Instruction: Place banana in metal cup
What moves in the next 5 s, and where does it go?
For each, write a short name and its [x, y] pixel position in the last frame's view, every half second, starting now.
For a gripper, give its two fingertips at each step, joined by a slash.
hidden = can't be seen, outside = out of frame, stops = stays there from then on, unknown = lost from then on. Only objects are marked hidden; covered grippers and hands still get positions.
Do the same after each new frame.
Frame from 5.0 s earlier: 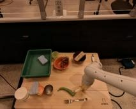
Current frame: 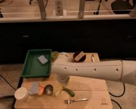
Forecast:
peeled yellow banana: [59, 90] [58, 91] [57, 91] [56, 92] [55, 92] [55, 93] [54, 93] [53, 94] [52, 94] [51, 95] [50, 95]
robot's right gripper: [63, 86]/[62, 85] [62, 87]/[61, 87] [60, 88]/[59, 88] [58, 89]/[57, 89] [57, 89]/[56, 89] [55, 89]/[54, 89] [54, 89]/[53, 89] [53, 89]/[52, 89] [52, 90]/[51, 90] [51, 90]/[50, 90] [51, 91]/[50, 91]

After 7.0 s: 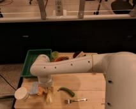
peeled yellow banana: [49, 96] [50, 96] [50, 96] [48, 94] [48, 91] stops
robot's right gripper: [49, 93]/[48, 93] [49, 93]/[48, 93] [49, 93]/[48, 93] [48, 91]/[47, 91] [48, 88]/[45, 89] [53, 85]/[40, 90] [54, 84]/[38, 90] stops

